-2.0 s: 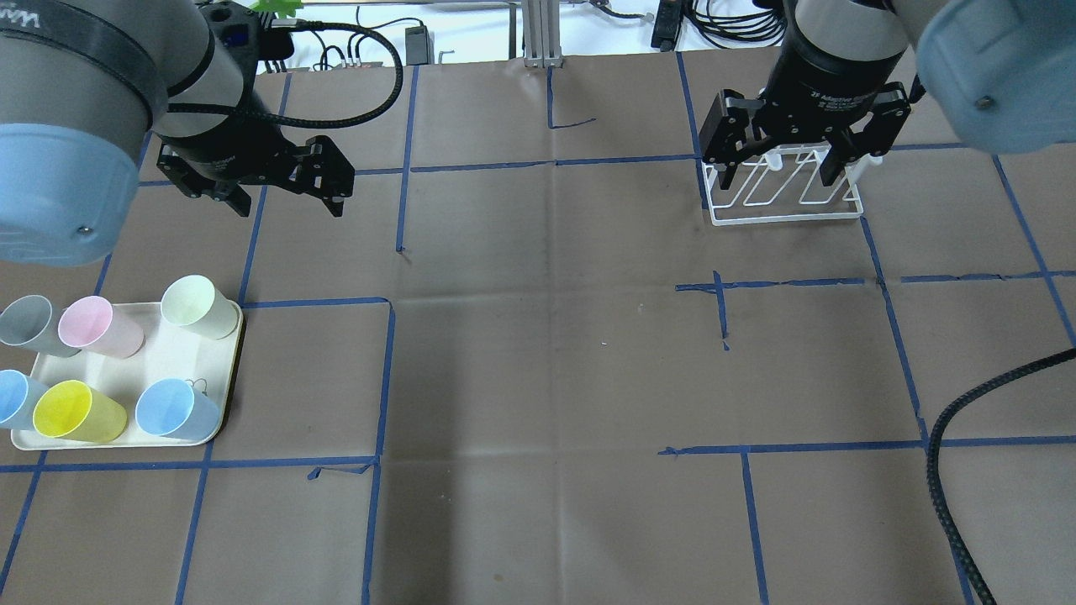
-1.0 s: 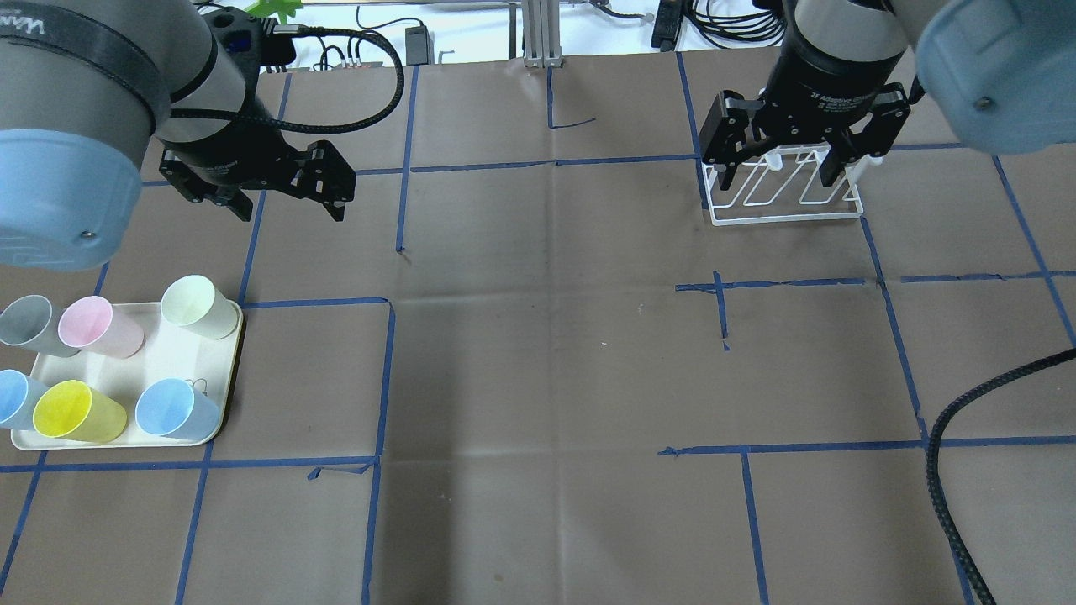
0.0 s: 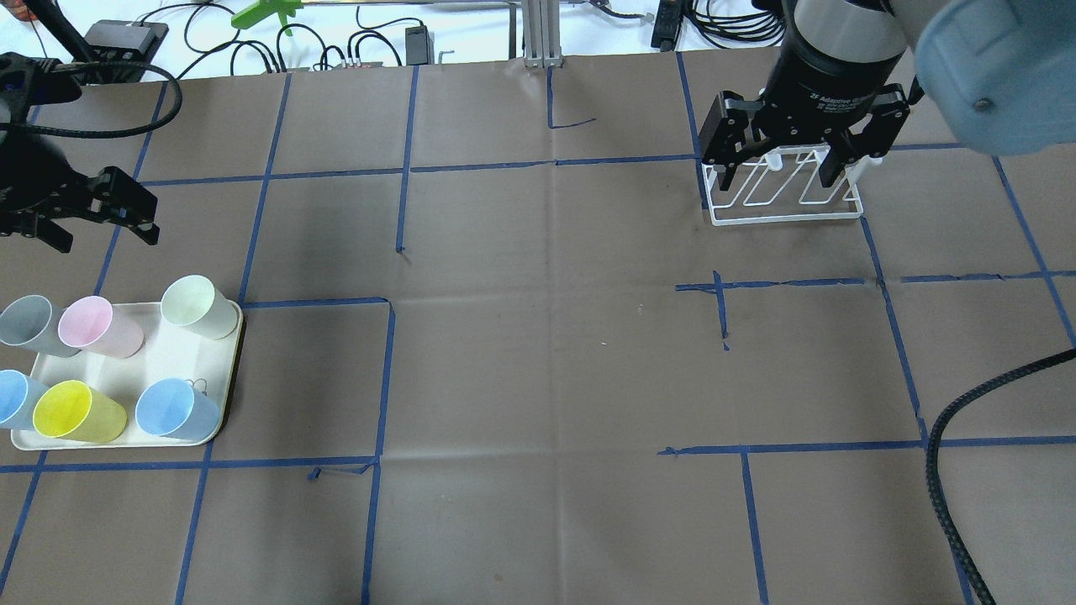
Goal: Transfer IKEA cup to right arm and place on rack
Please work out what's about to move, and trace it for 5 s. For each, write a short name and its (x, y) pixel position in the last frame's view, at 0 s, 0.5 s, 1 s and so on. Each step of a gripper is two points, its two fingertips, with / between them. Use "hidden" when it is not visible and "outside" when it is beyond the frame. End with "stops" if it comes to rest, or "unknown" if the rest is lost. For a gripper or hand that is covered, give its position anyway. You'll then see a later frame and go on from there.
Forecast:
white cup: (200, 308) (200, 308) (200, 308) (200, 308) (200, 308) (200, 308) (197, 310) (182, 310) (137, 268) (151, 221) (187, 174)
robot's left gripper: (76, 243)/(157, 236) (71, 256)/(148, 248) (128, 249)/(198, 245) (161, 267)/(224, 264) (186, 298)/(245, 294) (191, 311)/(250, 307) (201, 316)/(237, 314) (204, 312)/(206, 311) (166, 271)/(169, 270) (131, 205)/(133, 205) (175, 174)/(178, 173)
robot's right gripper: (725, 184)/(818, 182) (725, 184)/(818, 181) (725, 184)/(818, 181) (725, 186)/(817, 183) (725, 187)/(817, 185) (725, 187)/(817, 185) (725, 188)/(817, 185) (725, 187)/(817, 185) (716, 173)/(806, 172) (626, 100)/(700, 114) (564, 49)/(614, 106)

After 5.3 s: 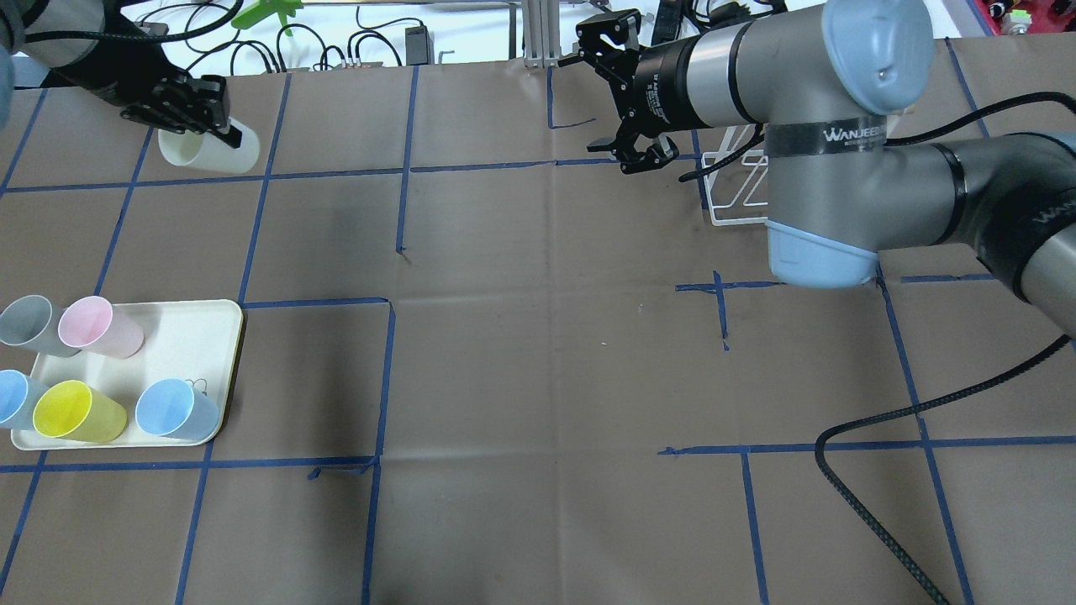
white cup: (209, 146) (315, 118) (390, 114) (433, 117) (465, 116) (483, 119) (490, 123) stops
robot's left gripper: (234, 143)/(236, 143) (343, 114)/(345, 114) (419, 124)/(421, 125) (459, 140)/(461, 140) (486, 131)/(488, 132) (503, 135)/(505, 135) (508, 139)/(510, 139) (515, 144)/(517, 144) stops
robot's right gripper: (565, 64)/(593, 140) (548, 52)/(562, 133) (547, 69)/(554, 150) (548, 69)/(551, 150) (552, 70)/(554, 145) (553, 104)/(555, 172) (548, 94)/(548, 162) (529, 80)/(529, 150) (521, 87)/(521, 156) (509, 91)/(510, 160) (503, 91)/(505, 158)

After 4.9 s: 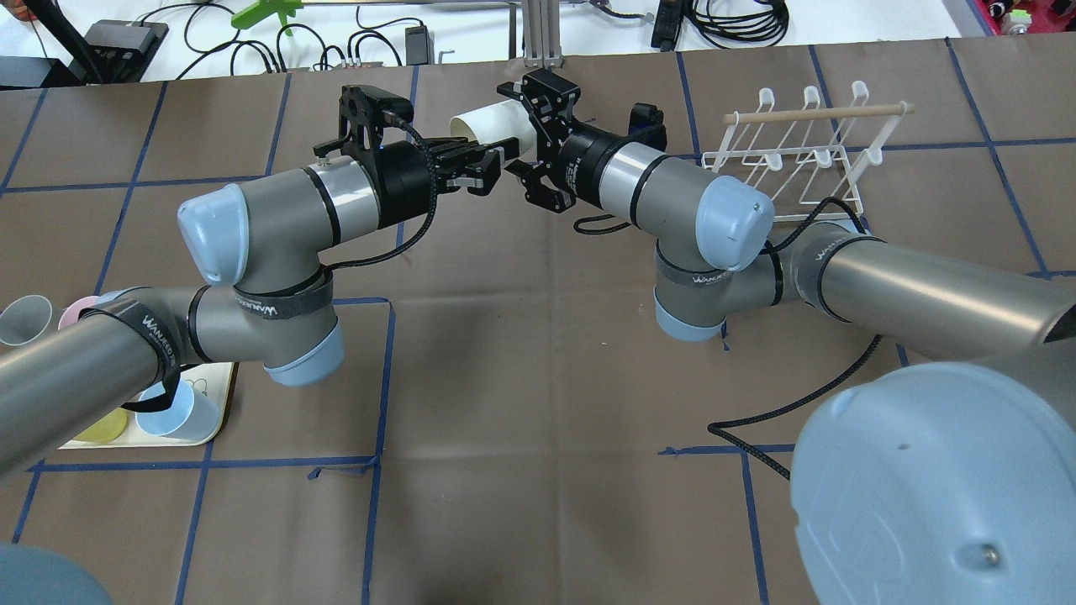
white cup: (496, 126) (495, 126) (492, 126) (489, 126) (503, 114) (559, 75) (633, 47) (718, 37) (755, 38) (768, 49) (767, 63)
robot's left gripper: (515, 144)/(517, 144) (515, 144)/(517, 144) (515, 141)/(517, 142) (499, 130)/(524, 140) (428, 111)/(477, 126) (337, 94)/(385, 98) (294, 87)/(344, 75) (302, 104)/(367, 92) (248, 142)/(329, 134) (234, 180)/(319, 174) (181, 237)/(264, 230)
robot's right gripper: (504, 91)/(506, 159) (500, 93)/(502, 152) (495, 96)/(497, 148) (493, 98)/(495, 150) (505, 85)/(507, 136) (558, 31)/(575, 71) (625, 8)/(661, 24) (703, 0)/outside (736, 22)/(781, 14) (747, 30)/(791, 22) (745, 45)/(788, 38)

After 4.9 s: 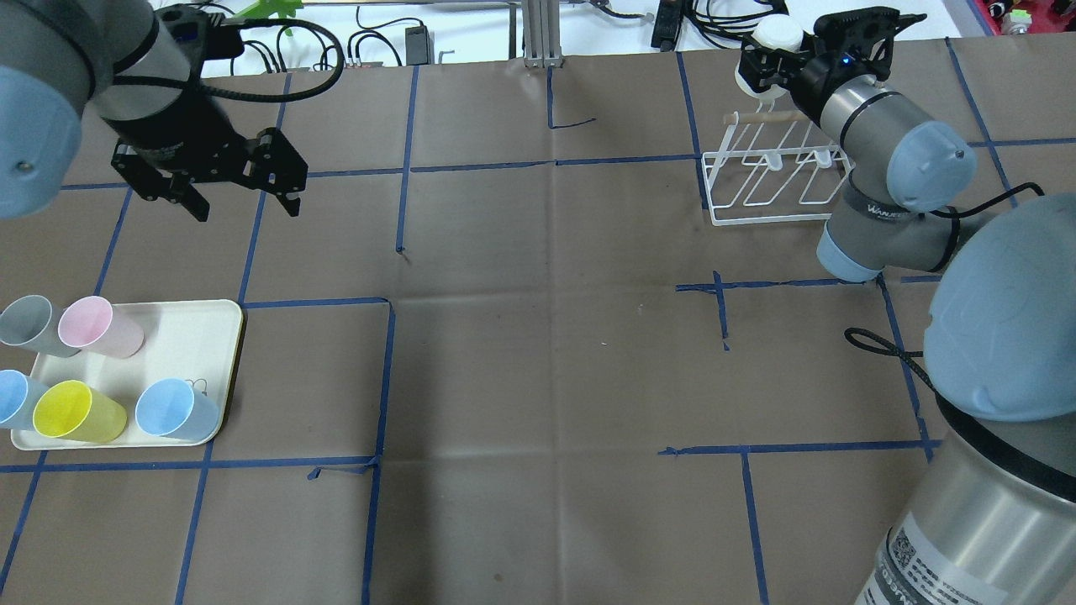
white cup: (768, 59) (762, 75) (753, 111) (753, 119) (757, 114) (760, 111) hidden hidden (760, 111) stops
light blue cup: (178, 410) (178, 410) (178, 410) (178, 410) (178, 410) (178, 410) (178, 410) (178, 411) (173, 418) (145, 399) (89, 333)
robot's left gripper: (209, 215)/(293, 210) (115, 305)/(196, 295) (81, 359)/(159, 349) (90, 371)/(163, 362) (137, 386)/(202, 378) (164, 411)/(226, 403) (171, 417)/(231, 409) (186, 418)/(219, 414) (194, 415)/(197, 415) (169, 399)/(171, 399) (111, 325)/(114, 325)
robot's right gripper: (748, 39)/(791, 31) (741, 59)/(783, 53) (738, 64)/(794, 55) (736, 59)/(793, 49) (727, 29)/(784, 25) (670, 14)/(716, 33) (638, 11)/(666, 55) (613, 9)/(630, 65) (576, 18)/(583, 84) (570, 20)/(576, 86) (566, 22)/(573, 88)

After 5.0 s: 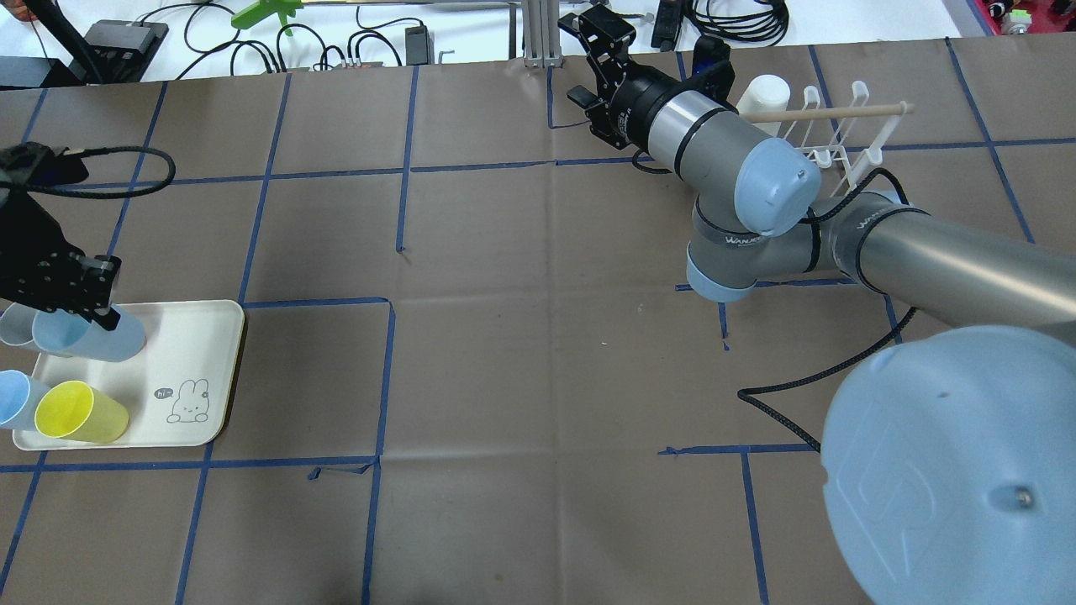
light blue cup: (89, 333) (80, 256) (183, 141) (254, 85) (361, 42) (434, 48) (464, 55) (486, 69) stops
robot's left gripper: (111, 325)/(114, 325) (95, 254)/(98, 253) (203, 138)/(205, 138) (295, 70)/(297, 70) (377, 60)/(379, 61) (452, 71)/(454, 72) (480, 79)/(482, 80) (500, 91)/(502, 92) stops
robot's right gripper: (566, 22)/(573, 88) (564, 21)/(571, 87) (559, 23)/(567, 89) (556, 19)/(564, 85) (558, 6)/(564, 71) (554, 11)/(561, 76) (554, 25)/(555, 94) (543, 30)/(544, 99) (525, 43)/(528, 110) (519, 23)/(520, 93) (500, 24)/(503, 94)

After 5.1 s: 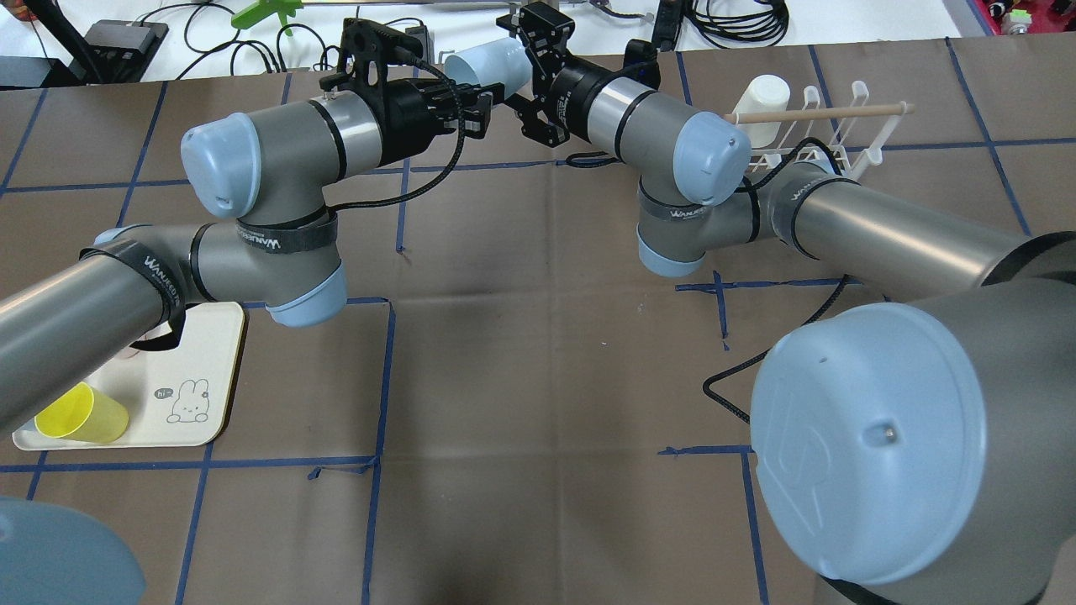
light blue cup: (488, 67) (485, 66) (482, 67) (482, 69) (482, 70) (546, 53) (635, 28) (724, 4) hidden (881, 5) (878, 44)
robot's left gripper: (500, 88)/(502, 89) (499, 87)/(501, 88) (498, 85)/(501, 86) (477, 76)/(503, 86) (440, 63)/(496, 83) (344, 70)/(402, 80) (272, 97)/(333, 93) (249, 127)/(317, 114) (236, 168)/(318, 155) (238, 179)/(324, 168) (243, 179)/(327, 168)
robot's right gripper: (495, 25)/(497, 94) (491, 28)/(494, 95) (488, 31)/(490, 81) (486, 30)/(489, 77) (486, 30)/(489, 76) (509, 15)/(511, 62) outside/(607, 6) outside outside outside (851, 18)/(889, 6)

